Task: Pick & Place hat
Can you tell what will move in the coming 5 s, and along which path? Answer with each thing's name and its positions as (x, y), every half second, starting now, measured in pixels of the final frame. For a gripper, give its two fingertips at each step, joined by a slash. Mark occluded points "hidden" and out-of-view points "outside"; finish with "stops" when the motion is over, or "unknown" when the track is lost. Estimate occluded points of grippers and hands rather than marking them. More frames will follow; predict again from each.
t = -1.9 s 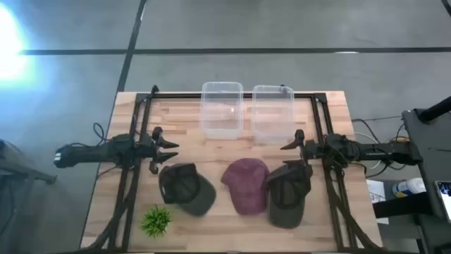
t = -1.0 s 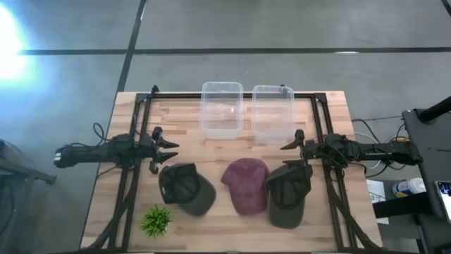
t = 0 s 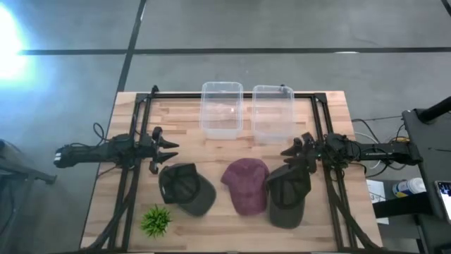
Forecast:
black cap: (288, 194) (288, 194) (288, 195) (288, 197) (287, 199) (286, 201) (281, 151) (295, 84) (278, 95) (273, 103) (273, 107)
maroon cap: (247, 186) (247, 186) (247, 186) (247, 186) (246, 187) (245, 188) (240, 192) stops
robot's right gripper: (284, 161)/(280, 155) (297, 166)/(289, 165) (300, 197)/(304, 193) (298, 213)/(306, 210) (293, 209)/(300, 205) (295, 211)/(295, 210) (290, 158)/(290, 158) (302, 100)/(302, 100) (287, 108)/(287, 108) (280, 113)/(286, 112) (264, 127)/(270, 121)

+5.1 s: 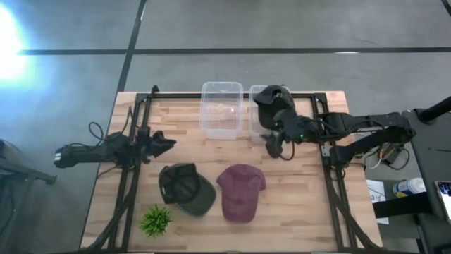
black cap: (186, 188) (186, 188) (186, 188) (180, 190) (180, 190) (179, 190) (187, 177) (216, 135) (249, 103) (263, 105) (271, 107)
robot's left gripper: (176, 142)/(173, 145) (174, 145)/(171, 145) (174, 169)/(171, 169) (175, 173)/(174, 173) (177, 173)/(176, 174) (177, 173)/(177, 173) (178, 165)/(175, 165) (168, 152)/(162, 154) (174, 150)/(169, 152) stops
robot's right gripper: (260, 136)/(265, 129) (231, 169)/(236, 162) (211, 182)/(216, 176) (202, 188)/(206, 181) (198, 194)/(202, 189) (197, 193)/(199, 190) (206, 183)/(206, 183) (244, 133)/(244, 133) (272, 114)/(272, 114) (284, 118)/(284, 118) (276, 124)/(281, 122)

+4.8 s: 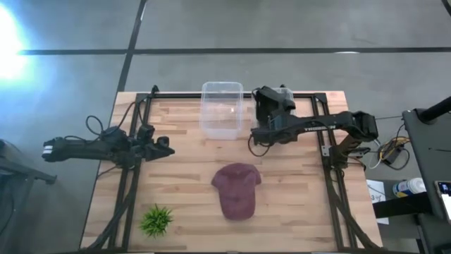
maroon cap: (237, 190) (237, 190) (237, 190) (237, 190) (235, 187) (234, 184) (233, 187) (234, 189) (240, 148) (240, 99) (234, 104)
robot's left gripper: (176, 152)/(172, 153) (176, 152)/(172, 154) (182, 151)/(179, 153) (193, 165)/(193, 167) (210, 173)/(210, 178) (226, 179)/(226, 185) (223, 199)/(223, 204) (232, 196)/(232, 202) (217, 174)/(216, 181) (187, 135)/(186, 141) (193, 138)/(193, 143)
robot's right gripper: (280, 127)/(283, 126) (268, 121)/(276, 117) (260, 188)/(266, 183) (253, 226)/(259, 225) (242, 223)/(247, 224) (239, 213)/(244, 214) (238, 201)/(243, 202) (236, 200)/(239, 200) (247, 172)/(247, 172) (242, 106)/(242, 106) (227, 104)/(229, 102)

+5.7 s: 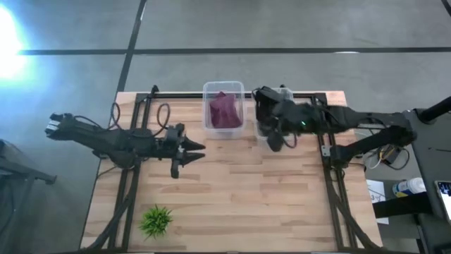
robot's left gripper: (200, 143)/(200, 150) (186, 142)/(185, 148) (171, 141)/(170, 145) (177, 147)/(176, 151) (177, 147)/(176, 152) (177, 146)/(176, 151) (177, 146)/(176, 151) (177, 146)/(176, 151) (177, 146)/(176, 151) (177, 145)/(176, 149) (177, 143)/(177, 147)
robot's right gripper: (259, 127)/(262, 120) (286, 142)/(289, 137) (288, 142)/(288, 135) (287, 151)/(285, 144) (281, 160)/(280, 153) (288, 153)/(286, 147) (287, 140)/(287, 135) (285, 141)/(285, 136) (284, 153)/(284, 145) stops

